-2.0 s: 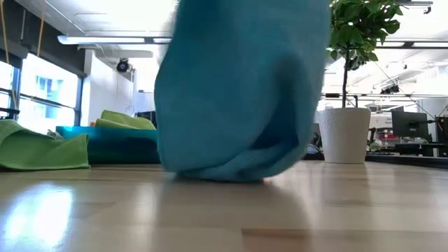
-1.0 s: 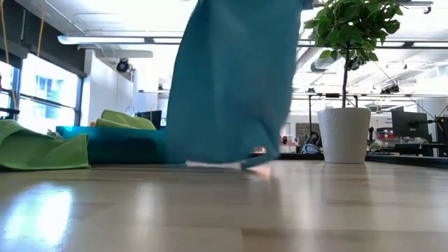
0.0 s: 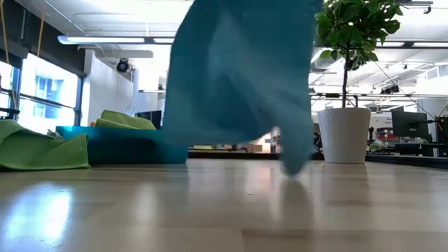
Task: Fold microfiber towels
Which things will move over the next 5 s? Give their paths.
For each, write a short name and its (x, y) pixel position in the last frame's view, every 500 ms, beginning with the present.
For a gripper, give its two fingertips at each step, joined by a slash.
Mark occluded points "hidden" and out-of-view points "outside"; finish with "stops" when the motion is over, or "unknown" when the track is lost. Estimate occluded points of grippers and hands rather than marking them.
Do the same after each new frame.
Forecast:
blue microfiber towel: (242, 70) (237, 83) (266, 85) (295, 87) (299, 108) (285, 142) (276, 157) (270, 159) (263, 161) (260, 162) (261, 166)
robot's left gripper: outside outside outside outside (235, 10)/(235, 10) (216, 104)/(216, 104) (192, 133)/(192, 134) (179, 140)/(179, 140) (181, 141)/(181, 141) (185, 141)/(185, 141) (167, 132)/(166, 140)
robot's right gripper: outside (301, 10)/(301, 10) (330, 10)/(330, 10) (425, 55)/(425, 55) outside (364, 120)/(364, 120) (335, 135)/(335, 135) (316, 141)/(316, 141) (311, 152)/(311, 152) (308, 151)/(308, 151) (318, 147)/(311, 142)

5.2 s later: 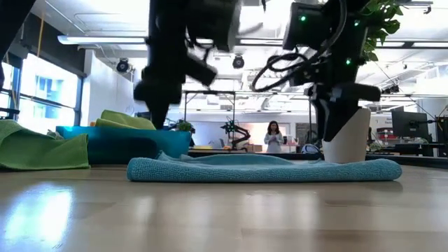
blue microfiber towel: (262, 168) (262, 168) (262, 168) (263, 168) (264, 169) (263, 170) (256, 172) (249, 173) (247, 174) (253, 172) (258, 171)
robot's left gripper: (160, 115)/(158, 121) (177, 83)/(180, 79) (183, 128)/(183, 128) (169, 159)/(169, 158) (152, 143)/(155, 134) (172, 152)/(173, 154) (165, 166)/(171, 159) (182, 131)/(191, 123) (207, 98)/(217, 84) (222, 76)/(233, 59) (248, 16)/outside
robot's right gripper: (325, 142)/(320, 139) (323, 135)/(326, 138) (359, 159)/(366, 166) (343, 164)/(349, 165) (331, 156)/(337, 157) (372, 167)/(380, 173) (353, 176)/(358, 175) (356, 147)/(362, 149) (353, 166)/(366, 174) (345, 161)/(348, 164) (352, 162)/(352, 162)

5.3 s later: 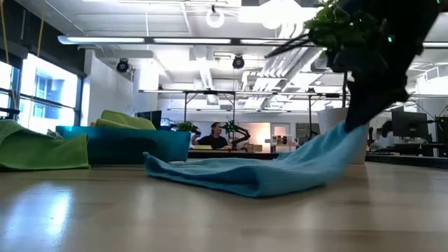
blue microfiber towel: (261, 170) (278, 163) (274, 152) (267, 158) (266, 178) (266, 186) stops
robot's right gripper: (347, 134)/(347, 134) (321, 107)/(321, 107) (259, 100)/(259, 100) (220, 108)/(220, 108) (217, 91)/(225, 99) (341, 90)/(327, 109) (396, 70)/(371, 77) (403, 72)/(388, 82) (416, 80)/(401, 93) (420, 97)/(406, 109) (414, 126)/(403, 134)

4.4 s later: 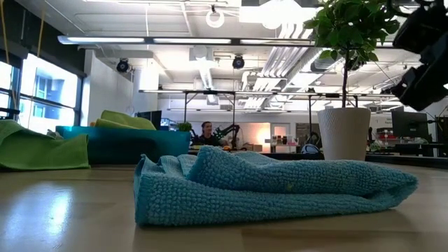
blue microfiber towel: (266, 186) (266, 186) (266, 186) (266, 186) (266, 186) (266, 186) (257, 183) (211, 166) (165, 148) (147, 136) (138, 124)
robot's left gripper: outside outside (134, 40)/(167, 16) (149, 75)/(190, 51) (136, 149)/(198, 127) (134, 178)/(198, 155) (165, 185)/(207, 175) (180, 178)/(182, 178) (165, 128)/(166, 128) (138, 97)/(138, 97) (129, 101)/(129, 101)
robot's right gripper: (418, 89)/(404, 101) (418, 122)/(405, 130) outside/(438, 143) stops

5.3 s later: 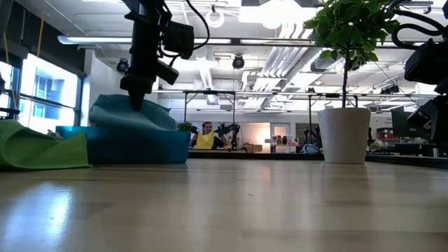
green microfiber towel: (31, 149) (31, 149) (31, 149) (33, 150) (55, 157) (141, 161) (246, 161) (272, 161) (277, 162) (277, 162) (277, 157)
robot's left gripper: (135, 106)/(135, 106) (133, 104)/(133, 107) (116, 89)/(121, 89) (1, 109)/(7, 114) (9, 164)/(26, 164) (134, 172)/(151, 164) (245, 167)/(266, 166) (269, 90)/(284, 86) (281, 113)/(283, 115) (292, 131)/(294, 132) (291, 118)/(291, 118)

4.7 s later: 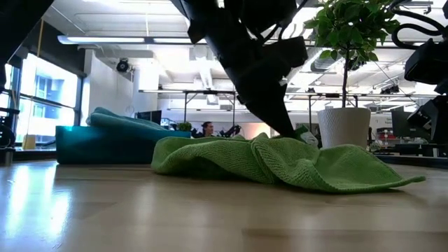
green microfiber towel: (277, 162) (277, 155) (268, 128) (270, 116) (267, 117) (267, 117) (267, 116) (265, 113) (263, 111) (261, 109) (262, 100)
robot's left gripper: (292, 131)/(293, 131) (282, 105)/(282, 105) (250, 23)/(250, 23) outside (245, 12)/(245, 12) (248, 10)/(248, 9) (248, 10)/(248, 10) (241, 12)/(241, 12) (224, 6)/(224, 6) (217, 7)/(217, 7) (199, 8)/(199, 8)
robot's right gripper: outside/(439, 143) outside/(439, 143) (419, 100)/(406, 114) (368, 52)/(364, 70) (365, 67)/(358, 81) (324, 56)/(319, 68) (279, 51)/(274, 64) (292, 79)/(284, 94) (331, 99)/(321, 115) (321, 110)/(321, 111) (324, 81)/(324, 81)

